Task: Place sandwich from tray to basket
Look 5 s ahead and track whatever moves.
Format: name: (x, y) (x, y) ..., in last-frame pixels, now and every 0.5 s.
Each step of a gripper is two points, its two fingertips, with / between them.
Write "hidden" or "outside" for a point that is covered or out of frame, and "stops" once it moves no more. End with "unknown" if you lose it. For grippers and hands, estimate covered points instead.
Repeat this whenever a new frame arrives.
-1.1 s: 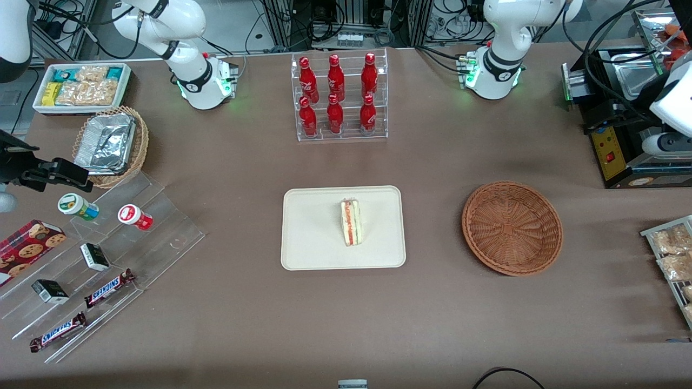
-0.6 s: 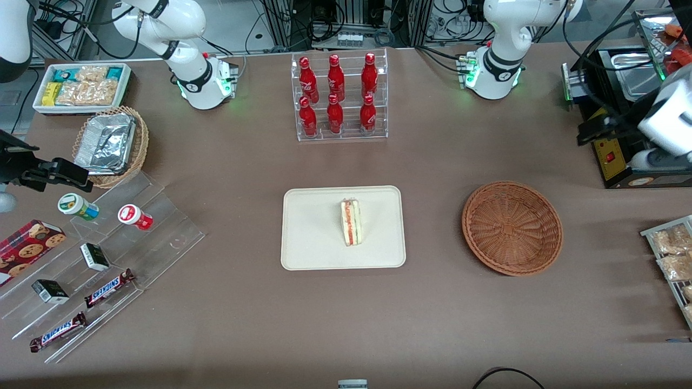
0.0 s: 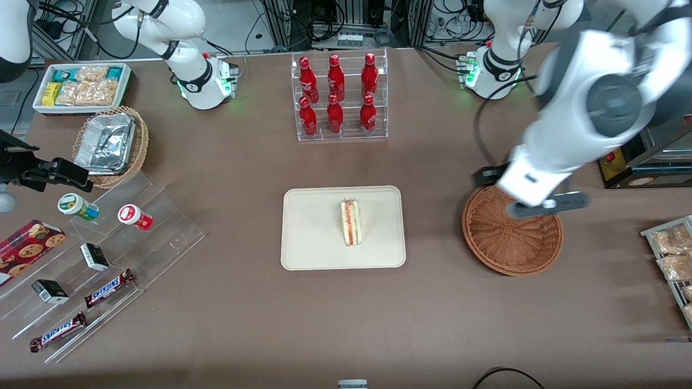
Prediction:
triangular sandwich: (350, 223) (350, 223) (350, 223) (350, 223) (350, 223) (351, 224) (387, 230) (452, 234) (503, 231) (512, 229) (516, 227)
gripper: (483, 185)/(523, 179) (392, 204)/(426, 195) (345, 196)/(376, 187) (334, 202)/(363, 195) (338, 210)/(365, 203) (346, 211)/(357, 208) (369, 209)/(374, 207) (452, 220)/(456, 216) (504, 225)/(507, 221) (513, 224)/(516, 220) (512, 221)/(518, 213)

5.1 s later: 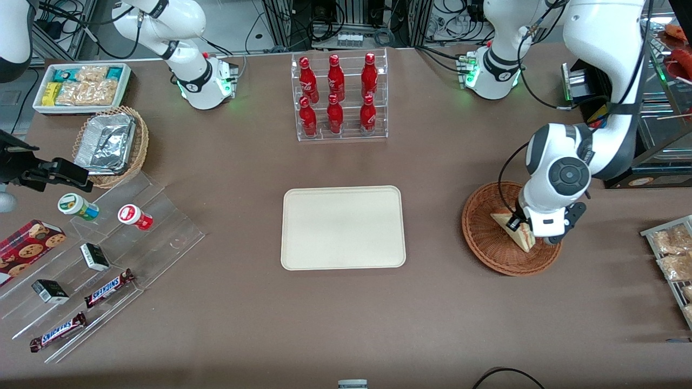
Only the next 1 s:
gripper: (513, 222)/(523, 211) (522, 214)/(548, 188) (571, 158)/(614, 144)

